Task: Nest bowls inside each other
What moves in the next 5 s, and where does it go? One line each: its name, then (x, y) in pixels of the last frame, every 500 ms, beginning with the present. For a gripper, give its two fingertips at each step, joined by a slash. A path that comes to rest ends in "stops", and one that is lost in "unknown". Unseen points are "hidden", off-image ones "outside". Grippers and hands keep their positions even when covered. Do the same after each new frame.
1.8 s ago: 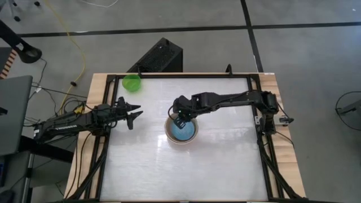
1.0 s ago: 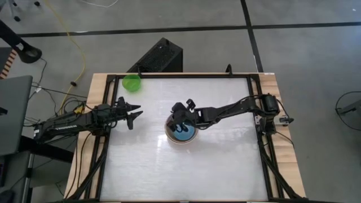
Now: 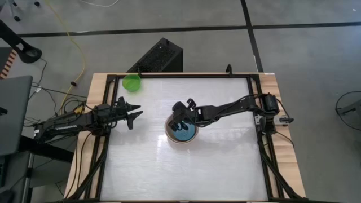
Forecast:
green translucent bowl: (131, 83) (131, 83) (131, 83) (131, 83) (131, 83) (131, 83) (131, 83) (131, 83) (132, 83) (135, 87) (138, 90)
robot's left gripper: (141, 107)/(143, 111) (141, 107)/(143, 111) (141, 107)/(143, 111) (141, 107)/(143, 111) (141, 107)/(143, 111) (141, 106)/(143, 111) (138, 95)/(141, 99) (141, 85)/(145, 88) (138, 83)/(142, 86) (139, 88)/(141, 90) (146, 97)/(146, 97)
robot's right gripper: (172, 112)/(174, 110) (163, 98)/(165, 97) (145, 83)/(150, 81) (142, 81)/(149, 79) (138, 77)/(143, 75) (165, 81)/(171, 73) (201, 91)/(208, 83) (204, 104)/(210, 97) (202, 113)/(208, 105) (201, 116)/(206, 108) (198, 121)/(201, 111)

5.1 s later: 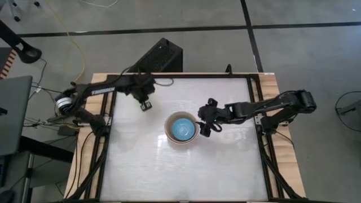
green translucent bowl: (139, 90) (155, 108) (159, 111) (158, 109) (160, 108) (168, 109) (172, 113) (176, 123) (179, 126) stops
robot's left gripper: (147, 98)/(147, 98) (155, 120)/(155, 120) (158, 121)/(158, 121) (156, 118)/(156, 118) (157, 117)/(157, 117) (153, 111)/(151, 116) (142, 106)/(142, 112) (143, 112)/(144, 117) stops
robot's right gripper: (196, 122)/(199, 112) (185, 107)/(192, 100) (168, 104)/(175, 98) (163, 104)/(168, 99) (168, 102)/(168, 102) (175, 103)/(175, 103) (179, 104)/(179, 104) (183, 116)/(183, 116) (186, 119)/(186, 119) (187, 119)/(187, 119) (187, 118)/(188, 116)

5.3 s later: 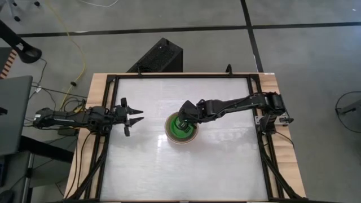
robot's left gripper: (143, 112)/(144, 117) (143, 112)/(144, 117) (143, 112)/(144, 117) (143, 111)/(144, 116) (143, 111)/(144, 116) (143, 111)/(144, 116) (144, 113)/(145, 118) (145, 117)/(146, 122) stops
robot's right gripper: (186, 117)/(189, 114) (186, 117)/(191, 111) (200, 119)/(202, 111) (211, 118)/(212, 113) (215, 117)/(216, 116) (218, 118)/(218, 118) (220, 119)/(220, 118) stops

